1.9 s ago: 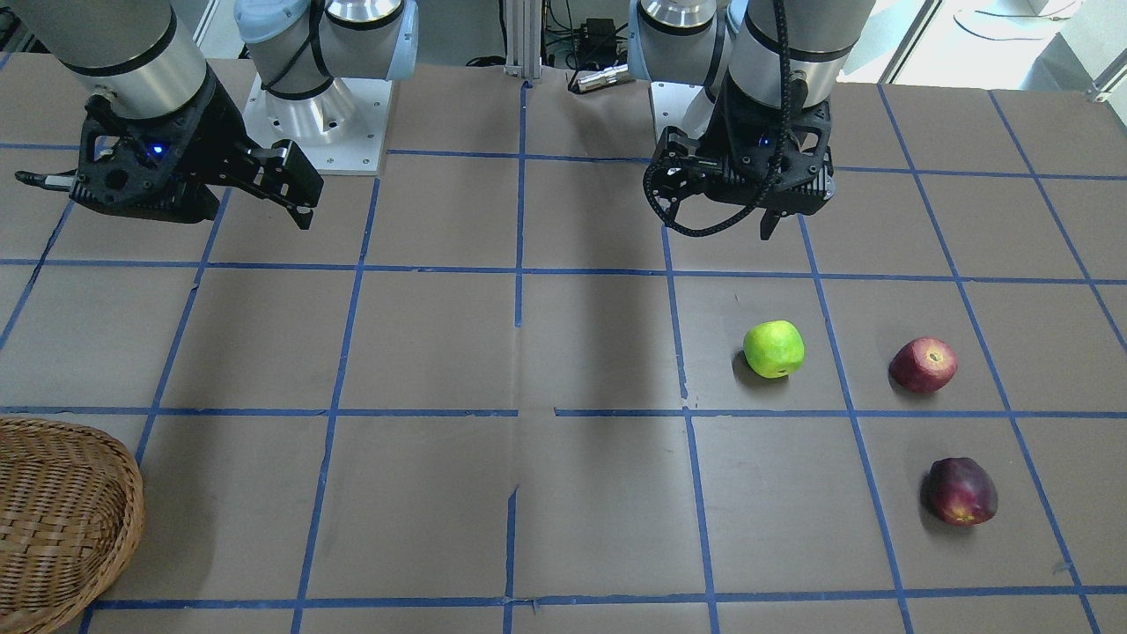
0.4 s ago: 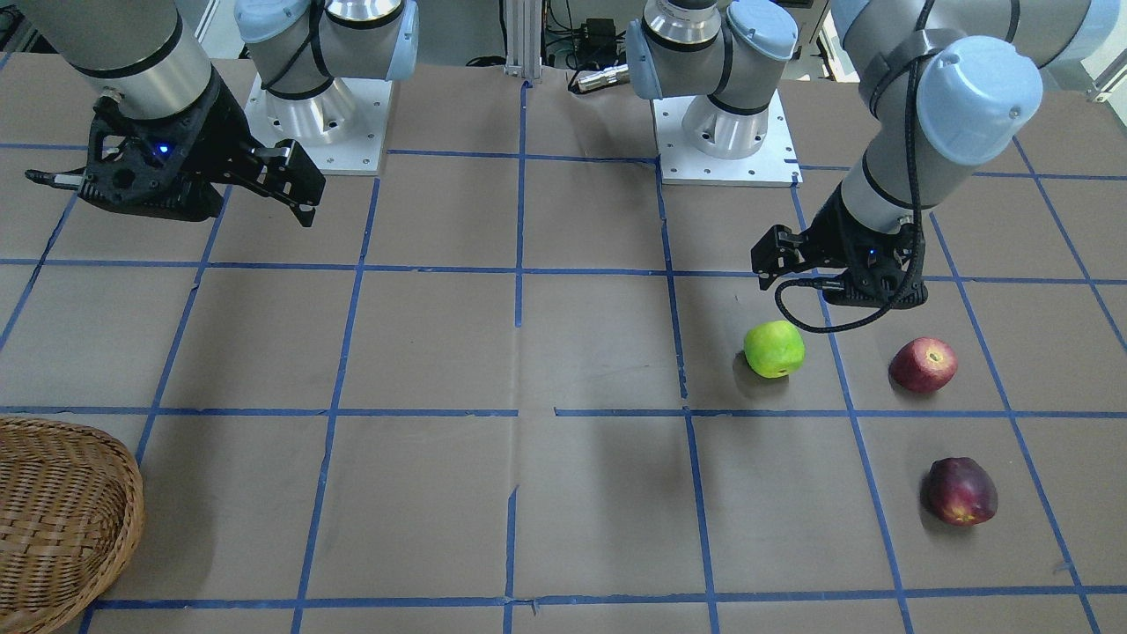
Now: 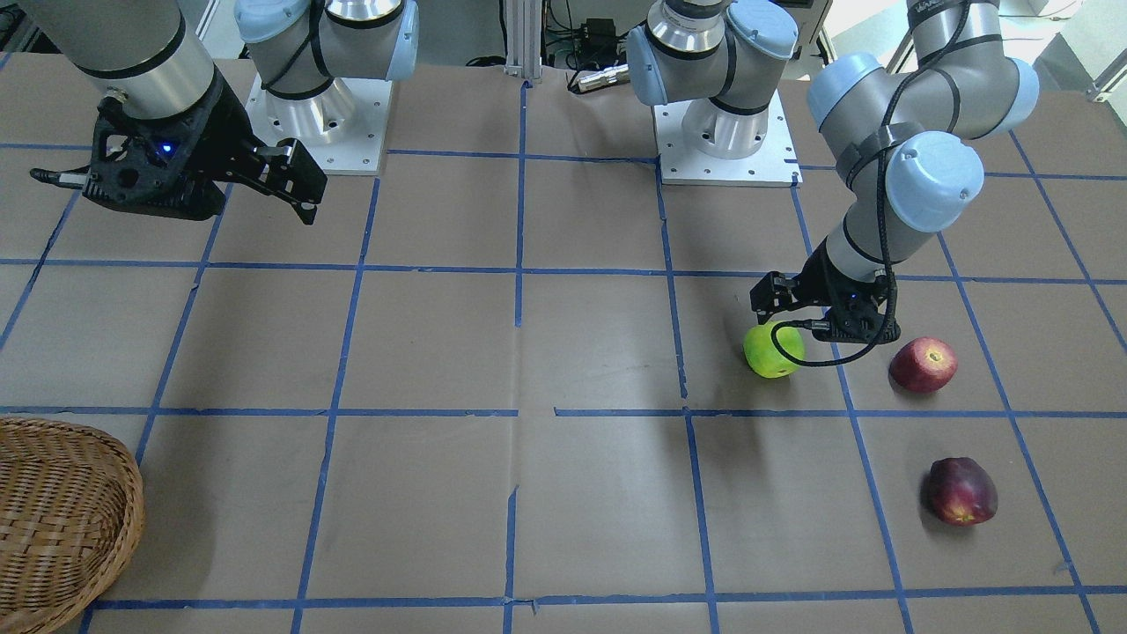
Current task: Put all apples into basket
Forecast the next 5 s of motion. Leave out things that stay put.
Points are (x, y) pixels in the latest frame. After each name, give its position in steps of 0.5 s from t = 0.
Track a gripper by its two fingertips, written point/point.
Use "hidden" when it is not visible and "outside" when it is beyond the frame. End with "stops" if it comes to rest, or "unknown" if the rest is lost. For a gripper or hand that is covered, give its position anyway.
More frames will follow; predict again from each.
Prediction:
green apple: (773, 349) (774, 350) (779, 358) (697, 367) (577, 375) (543, 384) (510, 394) (509, 394) (509, 394) (466, 406) (401, 423)
robot's left gripper: (823, 321)/(761, 318) (801, 339)/(745, 338) (799, 351)/(750, 353) (744, 362)/(694, 371) (591, 359)/(543, 379) (545, 369)/(497, 391) (619, 367)/(559, 385) (828, 337)/(758, 339) (963, 341)/(897, 325) (968, 362)/(907, 346) (948, 376)/(893, 361)
robot's right gripper: (310, 218)/(227, 208) (316, 214)/(234, 204) (316, 214)/(234, 205) (313, 220)/(230, 210) (262, 237)/(183, 221) (250, 257)/(176, 238) (286, 306)/(210, 293) (425, 329)/(348, 337) (540, 371)/(476, 392) (546, 377)/(487, 398) (532, 384)/(476, 402)

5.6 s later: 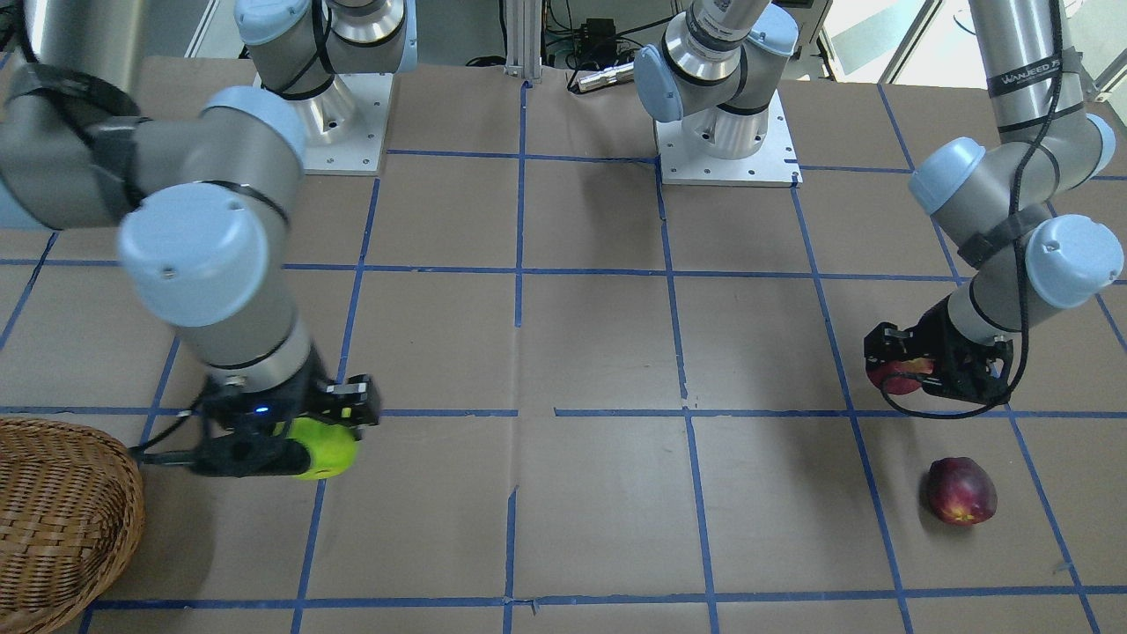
red apple: (900, 368) (746, 371) (592, 373) (547, 385) (513, 394) (510, 394) (509, 394) (510, 396) (514, 400) (508, 405) (383, 430)
dark purple-red apple: (960, 491) (960, 491) (960, 491) (960, 491) (960, 491) (960, 491) (960, 491) (961, 492) (963, 493) (961, 493) (918, 465)
robot's left gripper: (915, 374)/(866, 365) (771, 364)/(722, 365) (611, 367)/(565, 381) (541, 378)/(496, 395) (568, 386)/(508, 404) (726, 399)/(661, 408) (929, 425)/(859, 418) (1014, 486)/(941, 467) (1010, 497)/(942, 477) (989, 497)/(926, 477) (971, 486)/(921, 471)
robot's right gripper: (352, 431)/(276, 432) (32, 463)/outside outside outside outside (96, 450)/(7, 448) (366, 409)/(289, 400) (508, 370)/(442, 361) (553, 381)/(493, 374) (547, 394)/(488, 387) (489, 420)/(435, 408)

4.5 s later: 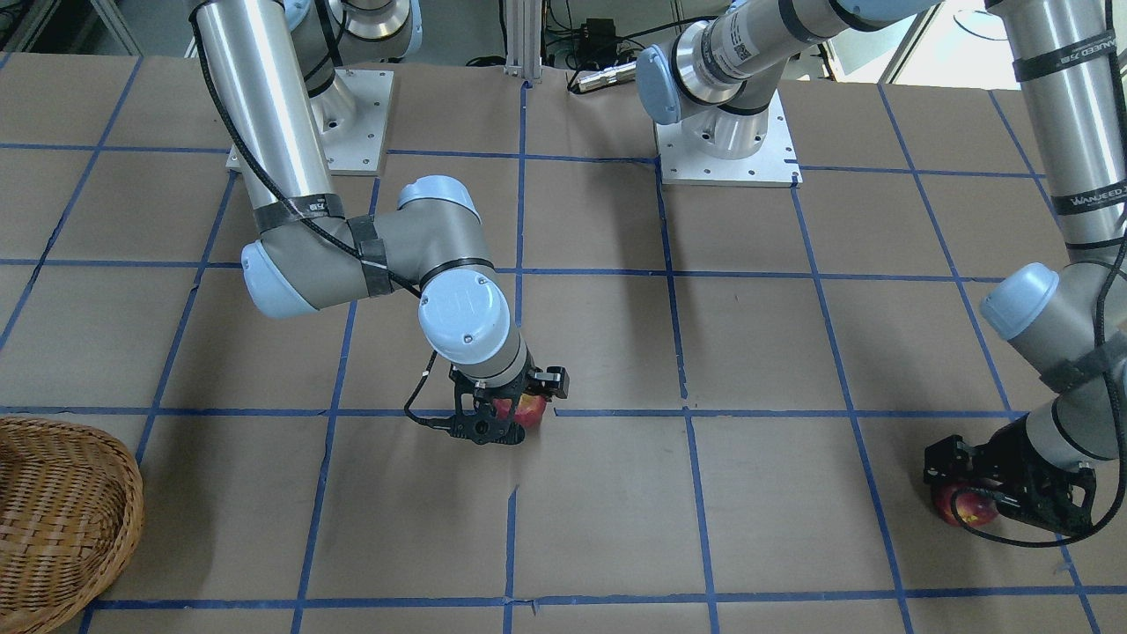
red apple: (518, 403) (393, 428) (233, 451) (98, 469) (15, 484) stops
dark purple-red apple: (965, 495) (921, 467) (849, 433) (699, 405) (547, 386) (532, 384) (522, 383) (516, 383) (516, 385) stops
robot's left gripper: (991, 497)/(927, 478) (975, 489)/(925, 473) (867, 427)/(821, 421) (691, 381)/(646, 393) (559, 367)/(515, 386) (542, 368)/(487, 388) (596, 340)/(530, 354) (686, 261)/(609, 259) (750, 238)/(668, 229) (763, 246)/(678, 237) (763, 246)/(679, 237)
robot's right gripper: (548, 393)/(489, 385) (501, 417)/(448, 407) (285, 447)/(225, 428) (79, 462)/(15, 449) (45, 476)/outside (37, 483)/outside (52, 461)/outside (280, 412)/(199, 410) (458, 376)/(388, 372) (544, 383)/(482, 378) (552, 389)/(492, 383)

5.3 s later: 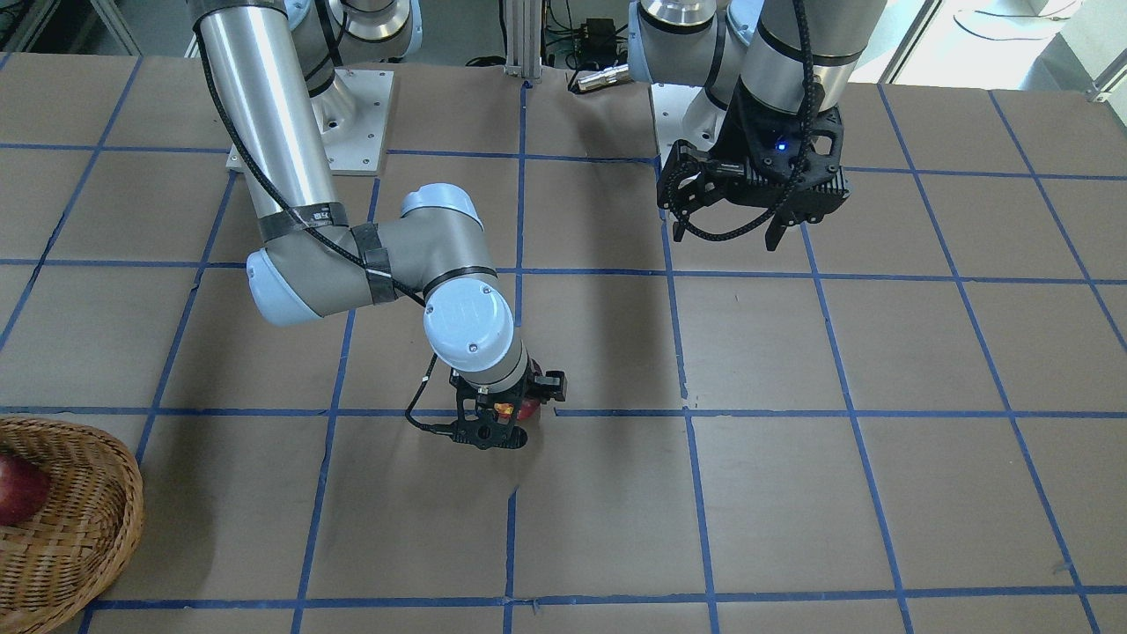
dark purple-red apple: (516, 396) (326, 421) (135, 445) (71, 467) (61, 487) (51, 507) stops
robot's right gripper: (543, 396)/(490, 390) (449, 428)/(394, 416) (174, 462)/(109, 449) (88, 499)/(25, 490) (86, 514)/(16, 505) (88, 430)/(5, 422) (206, 285)/(121, 278) (299, 246)/(213, 234) (302, 225)/(218, 212) (291, 213)/(207, 199) (293, 193)/(209, 179)

